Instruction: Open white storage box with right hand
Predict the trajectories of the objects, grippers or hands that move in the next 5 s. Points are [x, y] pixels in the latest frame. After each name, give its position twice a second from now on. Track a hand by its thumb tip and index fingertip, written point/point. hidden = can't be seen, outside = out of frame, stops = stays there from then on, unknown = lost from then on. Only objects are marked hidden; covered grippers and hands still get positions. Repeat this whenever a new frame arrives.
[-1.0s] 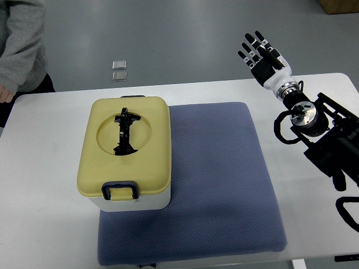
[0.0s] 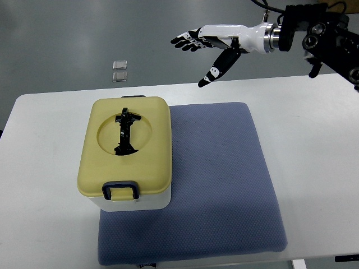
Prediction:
yellow box lid with black handle: [126, 145] [126, 145] [126, 145] [126, 145] [126, 145] [126, 145] [127, 143] [135, 127] [205, 100] [257, 132] [237, 161]
white and black robot hand: [199, 86]/[172, 41] [176, 106]/[137, 67] [152, 126]/[102, 92] [152, 138]/[103, 106] [146, 135]/[102, 106] [131, 131]/[100, 115] [129, 123]/[112, 122] [138, 99]/[121, 100] [211, 70]/[194, 71] [265, 111]/[250, 112] [242, 144]/[228, 141]

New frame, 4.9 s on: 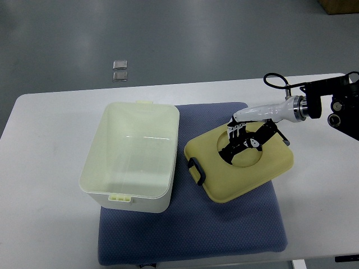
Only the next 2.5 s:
yellow box lid with black handle: [239, 160] [230, 164] [228, 167] stops
white and black robot hand: [245, 144]/[231, 141] [233, 147]/[216, 141] [236, 153]/[203, 132] [250, 135]/[214, 104] [269, 82]/[246, 58] [281, 50]/[265, 31]

